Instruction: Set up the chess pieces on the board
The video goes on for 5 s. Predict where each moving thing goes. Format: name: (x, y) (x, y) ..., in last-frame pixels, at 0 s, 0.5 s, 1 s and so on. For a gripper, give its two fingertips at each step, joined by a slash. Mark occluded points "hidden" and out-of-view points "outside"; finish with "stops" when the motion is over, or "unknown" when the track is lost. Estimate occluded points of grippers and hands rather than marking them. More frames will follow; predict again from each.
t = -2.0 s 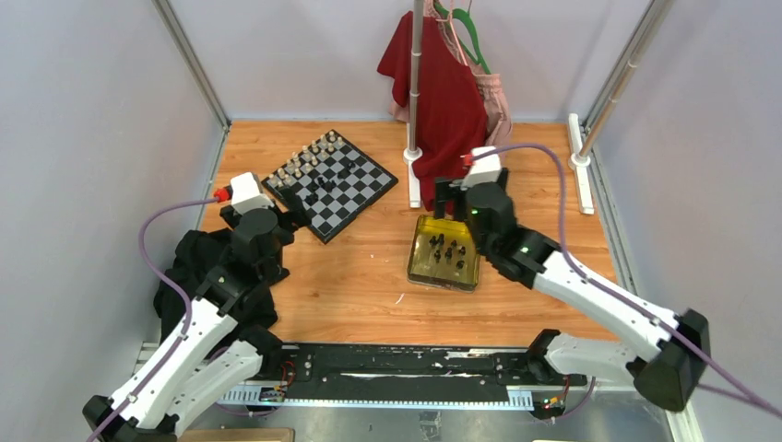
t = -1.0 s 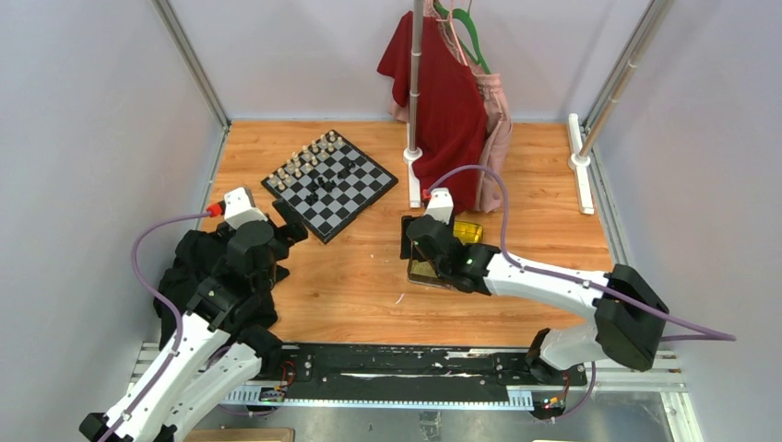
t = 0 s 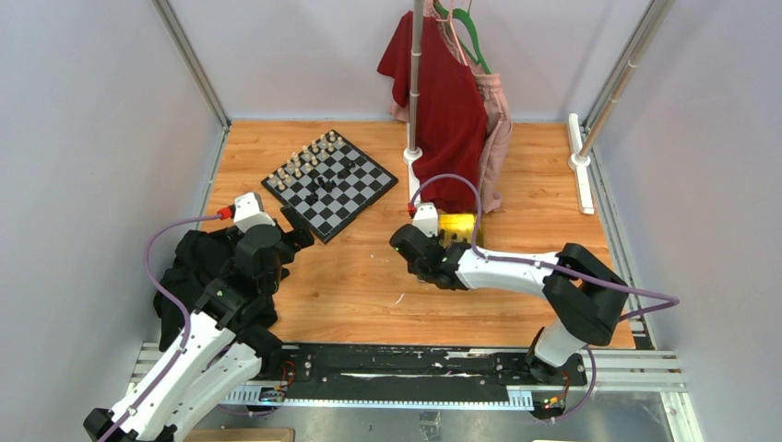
yellow tin with black chess pieces: (450, 249) (479, 256) (501, 251) (521, 238) (535, 224) (539, 208) stops
robot's left gripper: (268, 233)/(304, 219) (270, 233)/(306, 220) (272, 233)/(308, 220) (276, 235)/(312, 223) (280, 234)/(315, 221) (284, 233)/(319, 220) (280, 234)/(314, 220) (269, 239)/(303, 223) stops
robot's right gripper: (416, 256)/(417, 256) (444, 264)/(444, 264) (482, 267)/(482, 267) (503, 250)/(503, 250) (503, 223)/(503, 223) (508, 212)/(508, 212) (510, 205)/(528, 207) (471, 226)/(488, 229) (398, 231)/(412, 234) (363, 212)/(375, 217) (353, 206)/(364, 211)

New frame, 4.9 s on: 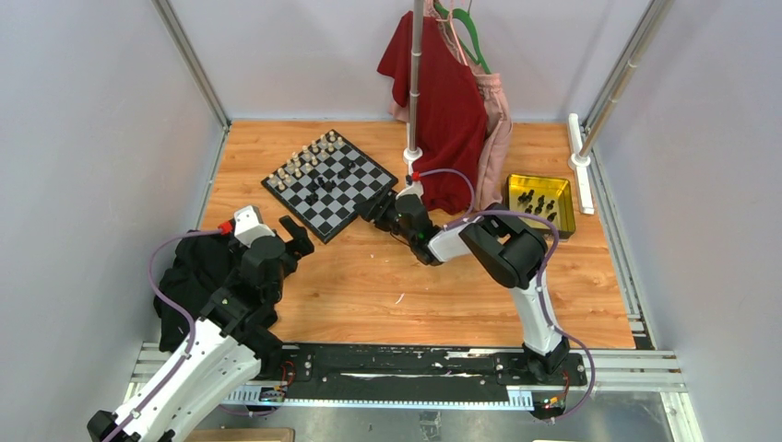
chessboard: (330, 186) (330, 186) (329, 184) (332, 190) (336, 196) (340, 201) (350, 227) (364, 248) (369, 255) stops
black chess piece: (352, 164) (352, 164) (351, 164) (354, 169) (358, 174) (362, 179) (373, 204) (387, 223) (392, 230) stops
black chess piece: (347, 166) (347, 166) (346, 166) (350, 171) (354, 177) (358, 182) (368, 207) (382, 227) (387, 233) stops
black chess piece: (342, 173) (342, 173) (341, 173) (345, 179) (349, 184) (353, 189) (363, 214) (377, 234) (381, 241) stops
black chess piece: (330, 186) (330, 186) (329, 184) (332, 190) (336, 196) (340, 201) (350, 226) (364, 248) (369, 254) stops
robot's right gripper: (355, 206)/(365, 212) (352, 206)/(363, 212) (351, 206)/(360, 212) (356, 210)/(357, 211) (358, 214)/(359, 214) (367, 231)/(368, 231) (378, 258)/(379, 259) (396, 281)/(397, 282) (394, 288)/(402, 290) (404, 275)/(416, 273) (406, 241)/(414, 237)

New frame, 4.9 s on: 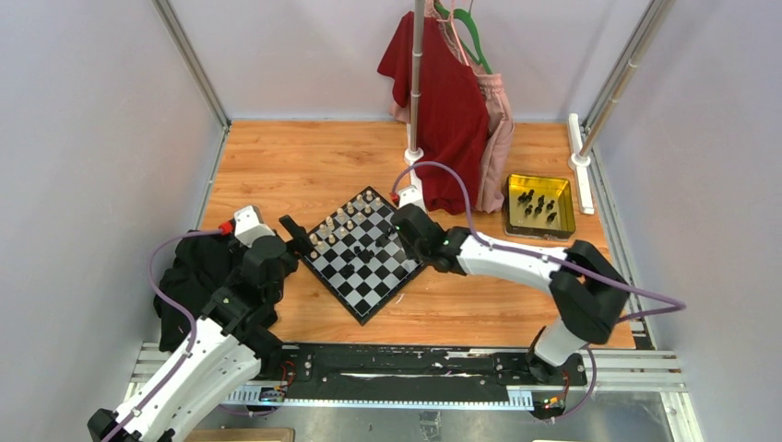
black chess piece: (392, 230) hidden hidden hidden hidden hidden hidden hidden hidden hidden (418, 242)
robot's right gripper: (408, 243)/(417, 239) (395, 236)/(403, 232) (394, 232)/(402, 227) (392, 228)/(399, 224) (389, 223)/(391, 222) (389, 224)/(394, 221) (391, 225)/(393, 224) (398, 226)/(399, 226) (416, 235)/(416, 235) stops

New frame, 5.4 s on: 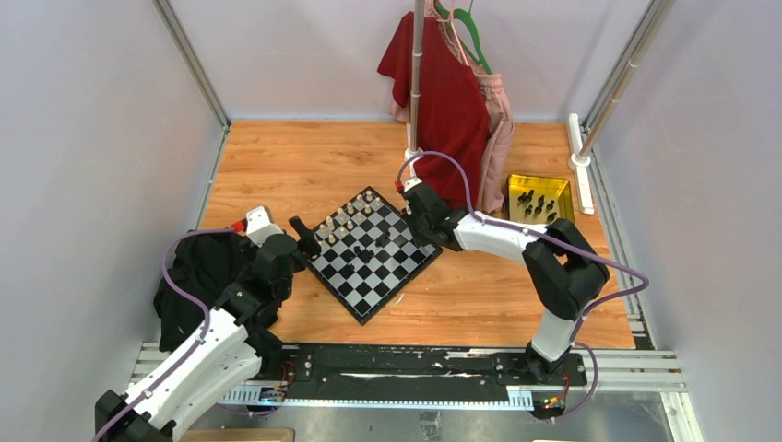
black chess piece: (387, 233) (387, 233) (387, 233) (387, 233) (387, 233) (387, 233) hidden hidden hidden (409, 250) (409, 250)
robot's right gripper: (417, 236)/(419, 234) (414, 237)/(423, 232) (395, 226)/(403, 220) (385, 231)/(393, 225) (384, 233)/(391, 227) (385, 232)/(387, 231) (389, 234)/(390, 234) (400, 245)/(401, 244) (407, 247)/(407, 246) (407, 247)/(410, 244) (396, 238)/(402, 233)

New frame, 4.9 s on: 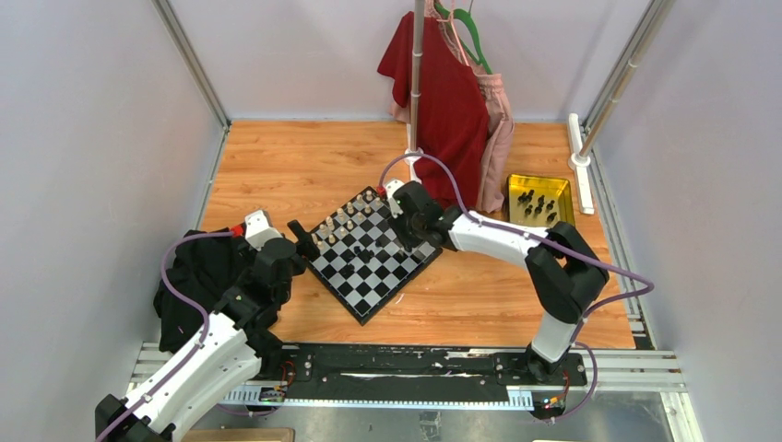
black chess piece: (381, 241) (381, 241) hidden hidden hidden hidden hidden (400, 258) stops
robot's right gripper: (400, 240)/(406, 235) (381, 242)/(387, 237) (376, 244)/(382, 239) (374, 244)/(379, 239) (376, 243)/(376, 242) (381, 244)/(381, 244) (392, 251)/(392, 251) (397, 252)/(397, 251) stops

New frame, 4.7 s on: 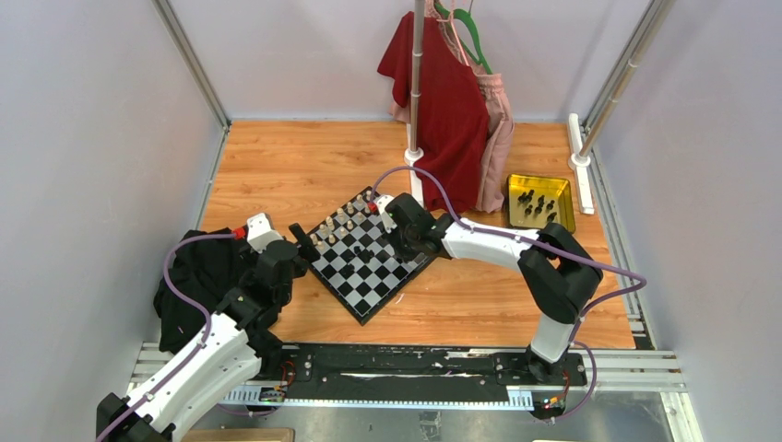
robot's right gripper: (398, 253)/(399, 253) (398, 255)/(400, 252) (394, 251)/(398, 247) (380, 247)/(383, 243) (371, 248)/(375, 244) (370, 254)/(375, 249) (368, 254)/(372, 249) (369, 254)/(370, 252) (369, 253)/(370, 251) (380, 255)/(381, 254) (389, 261)/(390, 259)

